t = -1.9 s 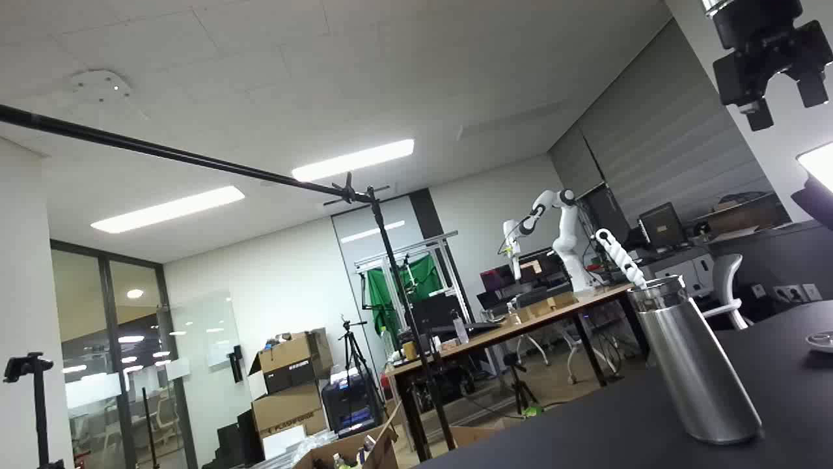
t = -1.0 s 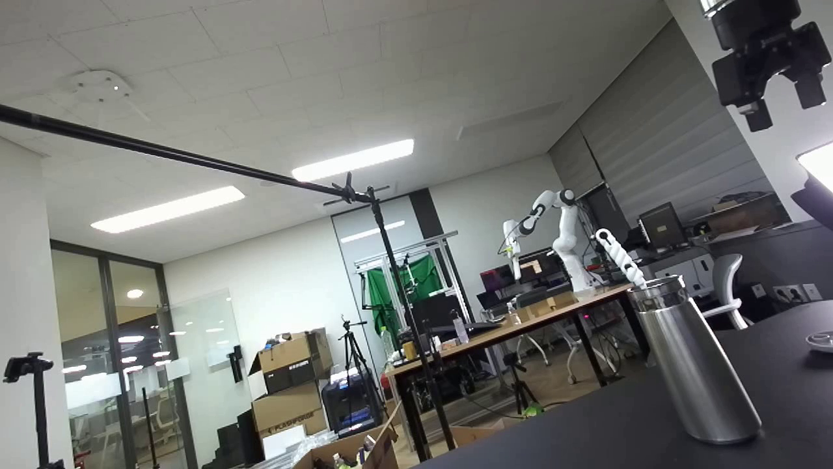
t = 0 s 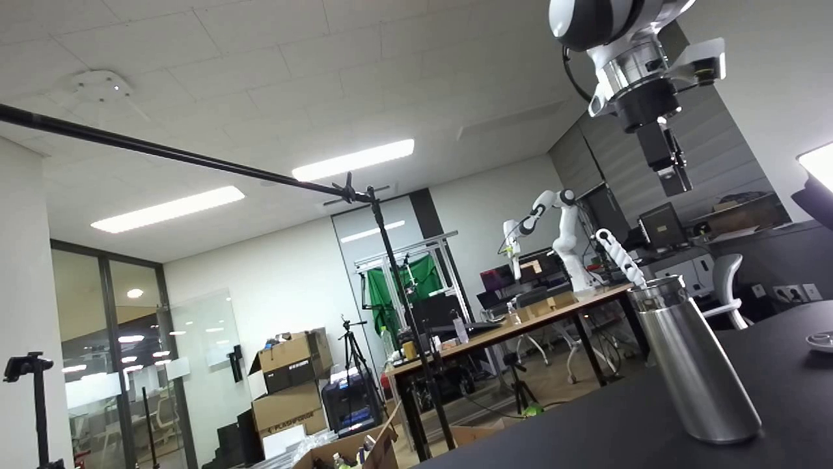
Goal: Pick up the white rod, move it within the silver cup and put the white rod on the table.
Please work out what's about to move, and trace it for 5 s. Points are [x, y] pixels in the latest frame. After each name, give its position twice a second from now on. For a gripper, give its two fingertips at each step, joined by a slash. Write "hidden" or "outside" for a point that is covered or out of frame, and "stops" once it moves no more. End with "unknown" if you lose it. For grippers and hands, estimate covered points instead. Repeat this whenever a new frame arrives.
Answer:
white rod brush with blue sponge head: [659, 328] [659, 328] [659, 328] [660, 328] [663, 327] [667, 325] [673, 322] [678, 319] [684, 316] [683, 312] [679, 307]
gripper: [683, 191]/[678, 194] [635, 212]/[644, 215] [613, 221]/[621, 221] [619, 243]/[624, 244] [625, 265]/[624, 267] [633, 262]/[631, 263] [629, 243]/[626, 244] [617, 208]/[614, 208] [675, 248]/[672, 248] [641, 216]/[638, 217] [626, 200]/[624, 200]

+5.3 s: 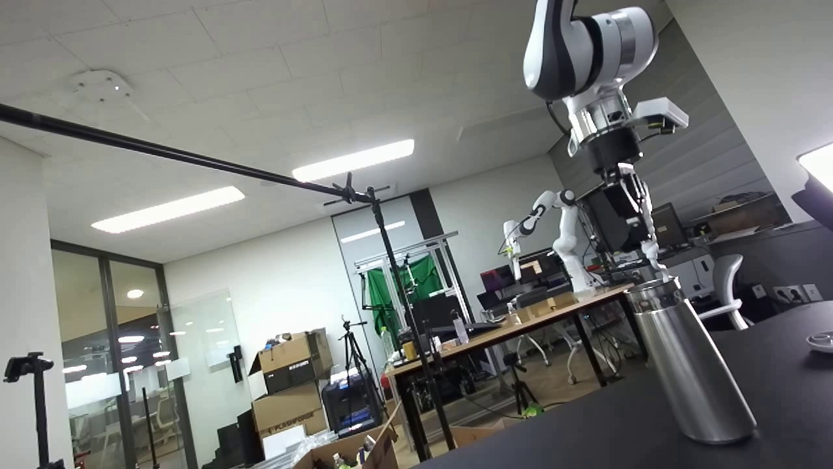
white rod brush with blue sponge head: [677, 305] [662, 323] [649, 295] [650, 304] [652, 334] [640, 297] [646, 306] [654, 318] [657, 324] [655, 326] [651, 320]
tall silver cup: [689, 362] [666, 369] stops
gripper: [646, 239]/[644, 240] [644, 262]/[642, 263] [615, 224]/[612, 224] [617, 239]/[614, 240] [619, 271]/[617, 272] [604, 234]/[603, 235] [626, 244]/[626, 245] [638, 266]/[638, 267] [605, 231]/[605, 232] [618, 244]/[617, 246] [629, 267]/[628, 269]

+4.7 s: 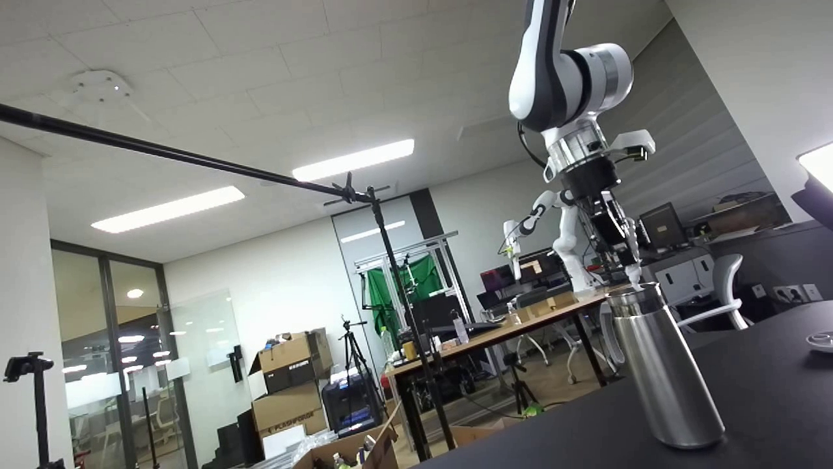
white rod brush with blue sponge head: [655, 327] [650, 317] [622, 263] [598, 194] [663, 164] [768, 195] hidden hidden hidden hidden hidden
gripper: [630, 261]/[629, 263] [623, 262]/[622, 264] [591, 202]/[589, 203] [572, 128]/[569, 128] [637, 101]/[635, 103] [745, 138]/[742, 138] outside outside outside outside outside

